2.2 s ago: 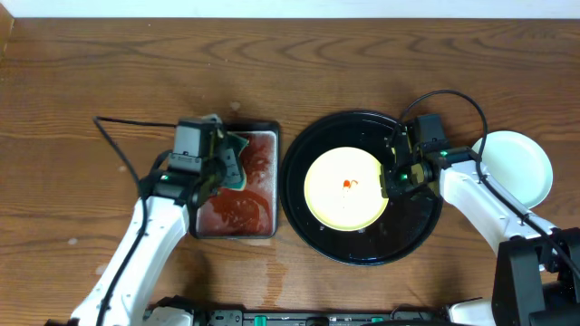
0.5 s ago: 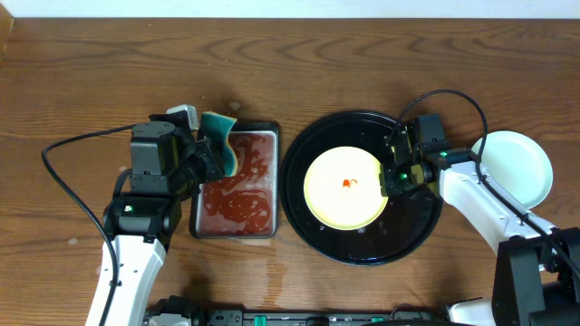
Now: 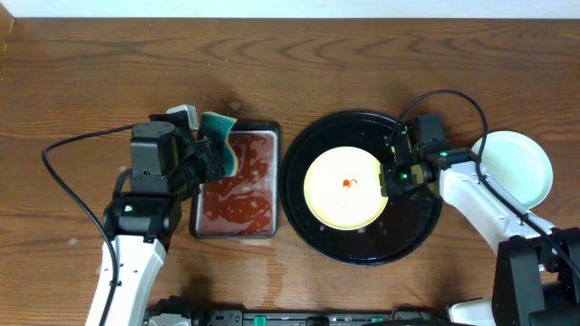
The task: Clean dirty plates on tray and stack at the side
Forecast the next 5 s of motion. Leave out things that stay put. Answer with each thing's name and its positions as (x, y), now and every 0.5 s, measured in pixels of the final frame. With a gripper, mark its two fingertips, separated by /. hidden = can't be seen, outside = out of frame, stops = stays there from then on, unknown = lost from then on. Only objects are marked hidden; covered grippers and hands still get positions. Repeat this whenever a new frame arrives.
green and yellow sponge: (219, 144) (222, 147) (230, 175) (228, 174) (228, 176) (231, 174) (291, 186) (353, 194) (339, 198) (338, 195) (352, 199)
yellow plate: (346, 188) (346, 188) (346, 188) (346, 188) (346, 189) (346, 191) (344, 201) stops
robot's left gripper: (219, 144)/(221, 143) (221, 147)/(224, 146) (230, 174)/(232, 174) (228, 173)/(230, 172) (225, 189)/(227, 188) (232, 172)/(235, 172) (298, 182)/(300, 182) (352, 195)/(354, 195) (338, 204)/(340, 204) (334, 193)/(337, 193) (353, 202)/(355, 202)
robot's right gripper: (384, 183)/(384, 183) (384, 183)/(384, 183) (384, 183)/(384, 183) (384, 183)/(384, 183) (384, 184)/(384, 184) (384, 188)/(384, 188) (381, 203)/(381, 203) stops

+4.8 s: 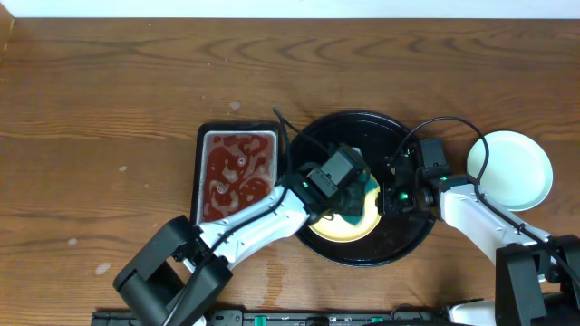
green and yellow sponge: (356, 197) (345, 200) (333, 191) (324, 186) (321, 189) (318, 193) (346, 186) (352, 189) (333, 193) (305, 191) (271, 186)
robot's left gripper: (357, 198)/(359, 199) (341, 202)/(343, 203) (320, 192)/(322, 192) (340, 189)/(342, 189) (331, 200)/(333, 200) (313, 194)/(315, 194) (344, 174)/(346, 175) (351, 192)/(354, 192) (330, 197)/(333, 198) (301, 192)/(303, 192) (271, 179)/(274, 179)

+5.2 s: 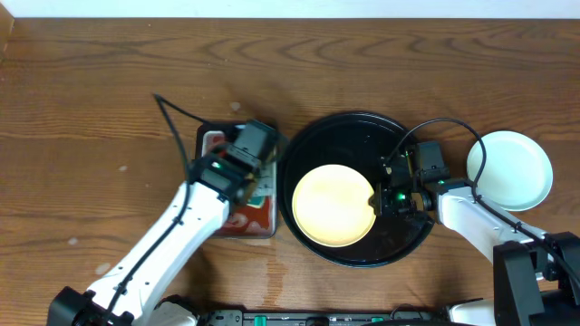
green and yellow sponge: (256, 183) (220, 188) (217, 187) (218, 190) (218, 190) (218, 190) (218, 190) (218, 190) (218, 189) (221, 187) (225, 184)
yellow plate: (333, 206) (341, 189) (375, 161) (373, 147) (362, 135) (369, 132) stops
robot's left gripper: (249, 177)/(251, 177) (208, 182)/(211, 182) (211, 184)/(214, 184) (214, 189)/(216, 188) (214, 189)/(216, 188) (214, 189)/(216, 188) (214, 189)/(216, 188) (214, 188)/(217, 188) (214, 188)/(217, 187) (216, 187)/(219, 186) (225, 176)/(227, 176)
robot's right gripper: (371, 202)/(371, 202) (376, 188)/(376, 188) (417, 156)/(417, 156) (414, 137)/(414, 137) (402, 120)/(402, 120) (406, 119)/(406, 119) stops

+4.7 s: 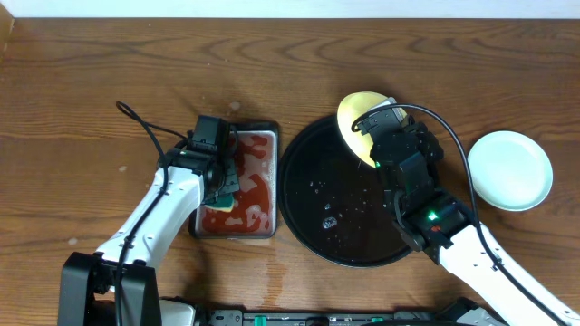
yellow plate: (372, 130) (372, 130) (372, 130) (372, 131) (372, 131) (411, 141) (454, 137) (499, 156) (510, 168) stops
robot's left gripper: (219, 184)/(221, 183) (224, 174)/(229, 174) (217, 175)/(238, 172) (216, 175)/(238, 172) (216, 175)/(238, 172) (216, 177)/(238, 174) (216, 177)/(238, 174) (216, 177)/(238, 174) (216, 177)/(238, 174) (215, 179)/(237, 176) (203, 208)/(236, 202)
robot's right gripper: (409, 118)/(409, 118) (409, 118)/(409, 118) (409, 118)/(409, 118) (409, 118)/(409, 118) (409, 118)/(409, 118) (453, 148)/(453, 148) (485, 163)/(485, 163) (520, 192)/(520, 192) (523, 188)/(523, 214) (472, 146)/(487, 169) (392, 163)/(426, 170)

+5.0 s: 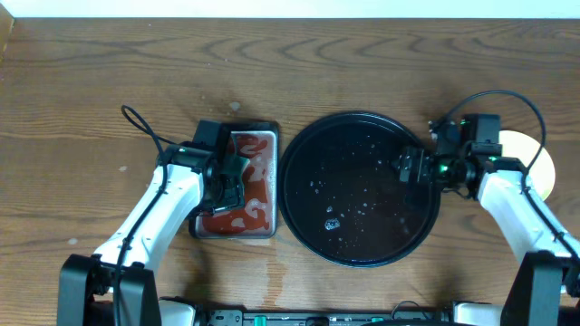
robot's left gripper: (203, 208)/(236, 202) (194, 209)/(229, 201) (183, 212)/(220, 207) stops
robot's right gripper: (392, 163)/(426, 170) (407, 173)/(448, 175) (414, 190)/(463, 194) (415, 200)/(464, 205) (417, 204)/(466, 209) (427, 183)/(474, 186) (441, 175)/(488, 177) (423, 187)/(472, 185) stops

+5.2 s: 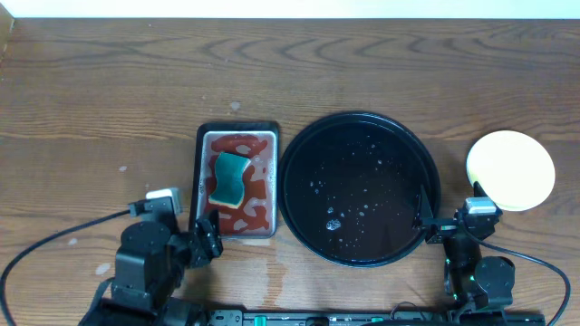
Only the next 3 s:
robot's left gripper: (181, 216)/(219, 212) (172, 210)/(208, 206) (167, 176)/(206, 178) (168, 184)/(207, 185) stops

